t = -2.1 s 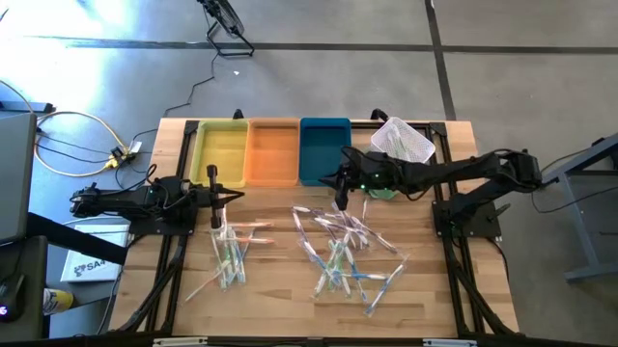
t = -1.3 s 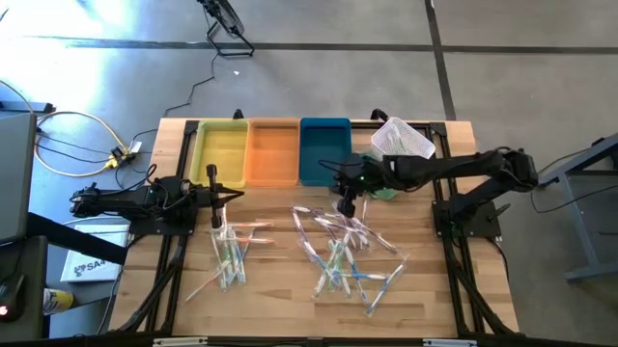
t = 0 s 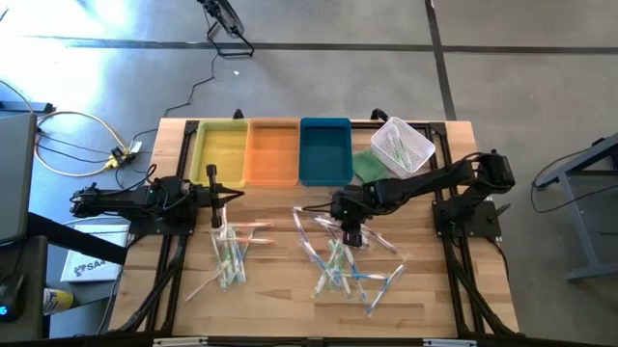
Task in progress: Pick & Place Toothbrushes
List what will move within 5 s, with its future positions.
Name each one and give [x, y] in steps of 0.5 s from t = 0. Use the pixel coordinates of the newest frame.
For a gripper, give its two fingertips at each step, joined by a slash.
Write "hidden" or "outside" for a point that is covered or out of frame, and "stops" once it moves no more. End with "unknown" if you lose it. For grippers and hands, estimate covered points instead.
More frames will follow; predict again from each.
purple wrapped toothbrush: [339, 227] [339, 227] [339, 227] [338, 222] [331, 199] [325, 177] [323, 146] [328, 133] [330, 132] [329, 139] [329, 146]
robot's right gripper: [340, 228]/[341, 221] [342, 229]/[343, 223] [343, 229]/[343, 224] [342, 228]/[342, 227] [339, 224]/[339, 223] [327, 186]/[328, 185] [325, 146]/[326, 145] [324, 136]/[325, 136] [330, 136]/[331, 136] [330, 145]/[331, 145] [330, 152]/[331, 152]

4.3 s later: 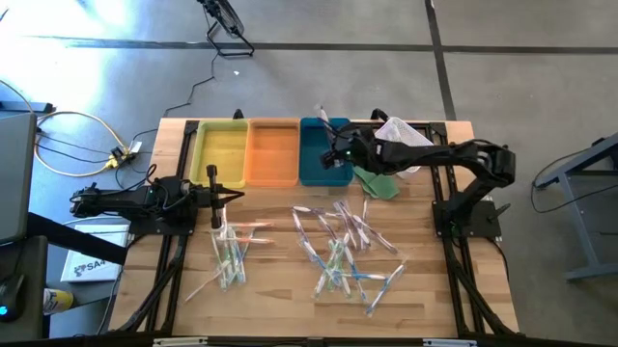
purple wrapped toothbrush: [329, 136] [329, 143] [328, 149] stops
robot's right gripper: [332, 141]/[333, 140] [330, 149]/[331, 148] [330, 154]/[333, 153] [328, 151]/[332, 149] [321, 159]/[321, 159] [325, 181]/[325, 181] [334, 202]/[334, 202] [333, 205]/[333, 205] [333, 206]/[333, 204] [337, 213]/[340, 204] [332, 217]/[334, 209]

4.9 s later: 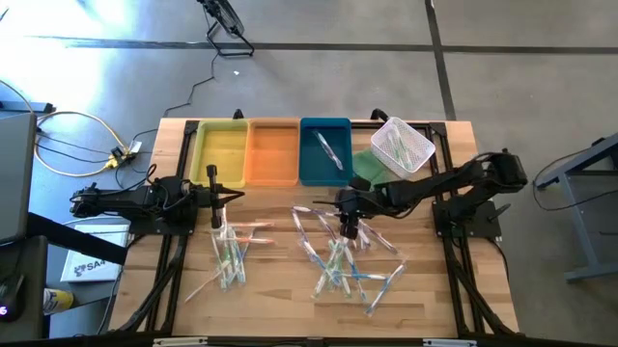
purple wrapped toothbrush: [318, 213] [318, 213] [318, 213] [318, 212] [316, 204] [314, 184] [322, 151] [325, 139] [323, 144] [322, 149] [322, 158]
robot's right gripper: [335, 215]/[337, 206] [331, 213]/[333, 205] [334, 219]/[336, 211] [335, 217]/[336, 211] [332, 213]/[333, 211] [329, 193]/[329, 191] [335, 163]/[337, 161] [331, 157]/[333, 155] [329, 164]/[331, 163] stops

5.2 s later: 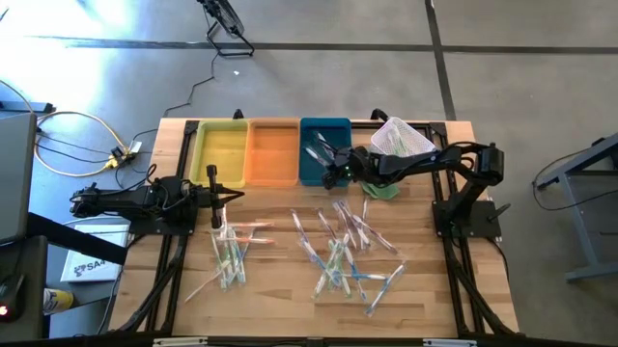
robot's left gripper: [245, 195]/[245, 195] [245, 195]/[245, 195] [243, 196]/[243, 196] [248, 207]/[248, 207] [246, 218]/[246, 218] [248, 214]/[245, 221] [248, 212]/[245, 222] [248, 213]/[245, 222] [245, 220]/[242, 229] [243, 224]/[240, 232] [246, 225]/[244, 231]
robot's right gripper: [326, 166]/[331, 163] [317, 171]/[317, 171] [317, 176]/[317, 176] stops

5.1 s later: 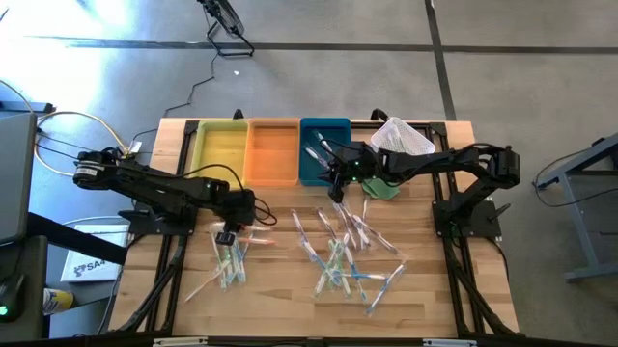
orange wrapped toothbrush: [246, 227] [249, 227] [261, 224] [275, 211] [279, 197] [264, 193] stops
orange wrapped toothbrush: [235, 226] [238, 224] [249, 220] [260, 206] [263, 186] [248, 162] [230, 145] [224, 141] [225, 148] [225, 153] [225, 154]
robot's left gripper: [246, 227]/[245, 230] [250, 227]/[250, 228] [263, 225]/[262, 226] [279, 211]/[279, 212] [279, 189]/[279, 189] [244, 153]/[244, 153] [232, 142]/[233, 142] [226, 138]/[226, 138] [226, 147]/[226, 148] [226, 149]/[230, 151] [231, 143]/[235, 148]
robot's right gripper: [318, 176]/[318, 176] [318, 176]/[318, 176] [318, 177]/[318, 177] [321, 186]/[321, 185] stops

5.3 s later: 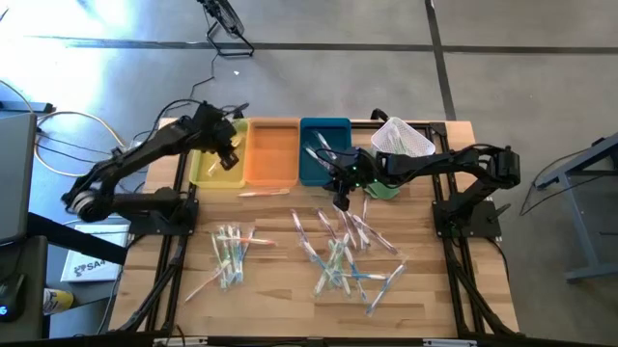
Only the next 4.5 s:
robot's left gripper: [232, 143]/[235, 149] [245, 168]/[245, 176] [253, 191]/[252, 199] [253, 199]/[252, 206] [253, 194]/[252, 201] [254, 196]/[254, 197] [254, 199]/[254, 199] [250, 194]/[250, 194] [249, 192]/[249, 192] [250, 201]/[250, 201]

